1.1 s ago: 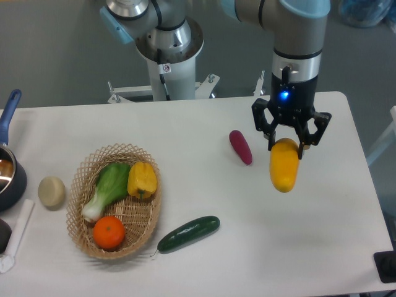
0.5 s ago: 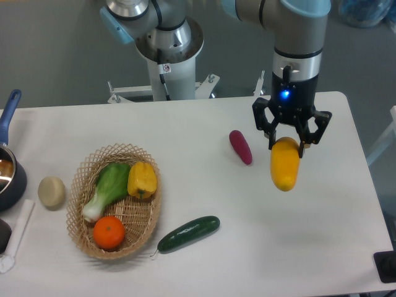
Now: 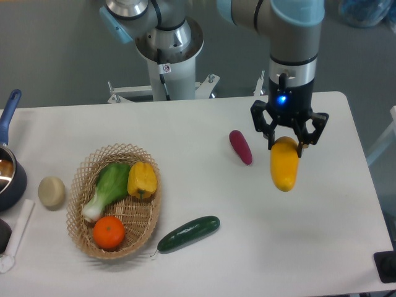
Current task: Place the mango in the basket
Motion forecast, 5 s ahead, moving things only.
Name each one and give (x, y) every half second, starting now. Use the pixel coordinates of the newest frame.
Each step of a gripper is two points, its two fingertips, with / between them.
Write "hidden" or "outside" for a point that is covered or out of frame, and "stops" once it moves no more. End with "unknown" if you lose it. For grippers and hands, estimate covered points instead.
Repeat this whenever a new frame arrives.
yellow mango: (285, 163) (249, 182) (194, 187) (151, 183) (125, 189) (110, 187) (111, 189) (124, 206) (127, 209) stops
gripper: (298, 150)/(287, 148) (264, 170)/(253, 167) (209, 178)/(201, 172) (165, 171)/(157, 165) (144, 180)/(134, 174) (122, 178)/(110, 170) (123, 178)/(109, 169) (130, 184)/(102, 166) (153, 184)/(120, 168) (249, 194)/(204, 190) (280, 161)/(238, 151)

